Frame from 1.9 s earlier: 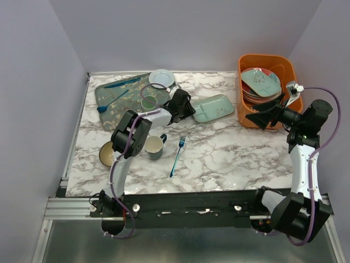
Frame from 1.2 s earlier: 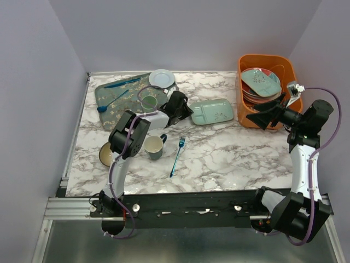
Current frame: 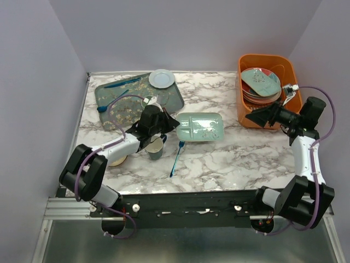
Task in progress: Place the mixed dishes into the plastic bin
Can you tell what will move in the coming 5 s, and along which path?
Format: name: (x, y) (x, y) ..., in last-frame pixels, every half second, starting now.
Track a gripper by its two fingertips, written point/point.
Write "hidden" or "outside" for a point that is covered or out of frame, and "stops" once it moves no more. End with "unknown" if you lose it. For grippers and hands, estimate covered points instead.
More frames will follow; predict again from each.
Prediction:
mint green rectangular divided plate: (200, 127) (208, 128) (212, 129) (215, 126) (223, 121) (233, 110) (245, 89) (255, 81) (262, 79) (266, 77) (265, 81)
robot's left gripper: (179, 122)/(179, 122) (185, 122)/(185, 122) (190, 121)/(190, 121) (192, 120)/(192, 120) (185, 112)/(196, 111) (153, 114)/(169, 117) (126, 126)/(146, 129) (122, 129)/(142, 131) stops
robot's right gripper: (246, 115)/(251, 112) (233, 120)/(238, 118) (229, 123)/(233, 123) (231, 122)/(231, 122) (238, 119)/(238, 119) (250, 110)/(250, 110) (262, 95)/(262, 95) (270, 92)/(270, 92) (275, 89)/(275, 89) (278, 89)/(278, 89) (277, 90)/(277, 92)

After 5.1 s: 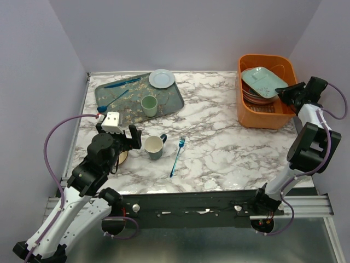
robot's left gripper: (120, 128)/(140, 130) (120, 128)/(140, 130) (120, 128)/(140, 130) (121, 128)/(141, 131) (124, 129)/(143, 131) (136, 136)/(153, 137) (141, 142)/(157, 141) (140, 148)/(156, 146) (142, 151)/(152, 149) (146, 148)/(149, 148) (150, 145)/(150, 145)
robot's right gripper: (277, 90)/(278, 92) (277, 84)/(279, 93) (278, 77)/(282, 91) (267, 80)/(273, 88) (256, 96)/(260, 96) (252, 110)/(255, 105) (249, 117)/(253, 110) (248, 118)/(251, 111) (247, 119)/(250, 112) (245, 120)/(249, 112) (236, 128)/(239, 114)

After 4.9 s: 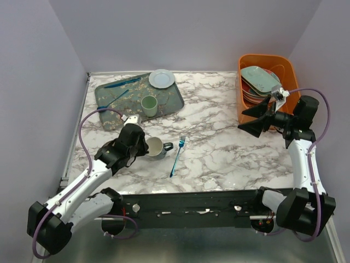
dark teal mug with cream interior: (157, 148) (172, 149) (183, 146) (189, 143) (190, 142) (195, 141) (205, 136) (226, 107) (256, 69) (259, 65) (256, 81)
robot's left gripper: (148, 146)/(148, 146) (161, 147)/(161, 147) (176, 141)/(176, 141) (181, 138)/(181, 138) (183, 138)/(183, 138) (182, 137)/(185, 138) (163, 120)/(181, 122) (133, 128)/(153, 131) (125, 132)/(145, 135) stops
robot's right gripper: (239, 125)/(242, 112) (224, 137)/(226, 119) (213, 155)/(211, 133) (206, 155)/(205, 138) (201, 149)/(202, 140) (203, 146)/(203, 143) (214, 143)/(215, 140) (236, 108)/(239, 106) (261, 74)/(264, 73) (258, 74)/(261, 74) (260, 92)/(263, 90)

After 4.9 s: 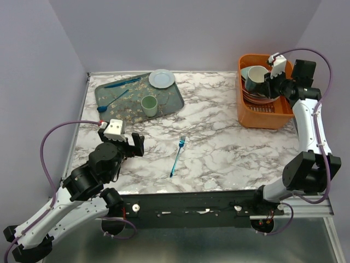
dark teal mug with cream interior: (256, 79) (255, 93) (253, 97) (252, 102) (252, 103) (252, 102) (253, 103) (260, 104) (266, 108) stops
robot's right gripper: (260, 89)/(263, 88) (261, 102)/(263, 100) (259, 105)/(261, 103) (257, 111)/(258, 109) (256, 113)/(258, 108) (255, 113)/(260, 105) (255, 113)/(262, 100) (258, 111)/(266, 98) (258, 113)/(265, 100) (254, 113)/(263, 102) (250, 110)/(262, 100)

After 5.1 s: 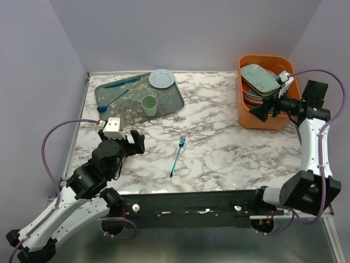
tan bowl with dark rim: (114, 153) (114, 153) (114, 153) (114, 153) (116, 157) (129, 155) (158, 149) (192, 143) (196, 144) (201, 145) (202, 145)
robot's left gripper: (123, 134)/(143, 135) (128, 150)/(145, 144) (123, 152)/(135, 146) (125, 153)/(132, 149) (128, 151)/(128, 151) (142, 149)/(142, 149) (175, 153)/(175, 153) (200, 158)/(200, 158) (205, 165)/(205, 165) (209, 162)/(209, 162) (209, 160)/(209, 160)
robot's right gripper: (250, 110)/(261, 100) (243, 121)/(248, 112) (242, 123)/(247, 113) (242, 124)/(247, 113) (242, 126)/(247, 114) (242, 128)/(247, 115) (239, 132)/(246, 117) (229, 141)/(236, 125) (214, 145)/(221, 127) (211, 142)/(217, 129) (210, 135)/(210, 134)

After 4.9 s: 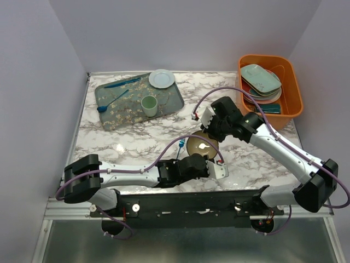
tan bowl with dark rim: (202, 145) (203, 145) (207, 145) (219, 134) (238, 99) (250, 75) (261, 74) (263, 76) (264, 77) (263, 76) (261, 73)
robot's left gripper: (209, 160)/(209, 160) (211, 158)/(211, 160) (210, 147)/(215, 162) (193, 126)/(208, 144) (167, 126)/(183, 140) (148, 132)/(166, 145) (143, 132)/(161, 143) (142, 131)/(160, 143) stops
robot's right gripper: (211, 136)/(211, 135) (209, 135)/(210, 134) (211, 135)/(212, 134) (224, 128)/(224, 127) (248, 94)/(249, 94) (260, 75)/(261, 76) (273, 80)/(274, 80) (275, 82)/(276, 82) (274, 81)/(276, 82) (273, 76)/(279, 82) (271, 71)/(282, 81)

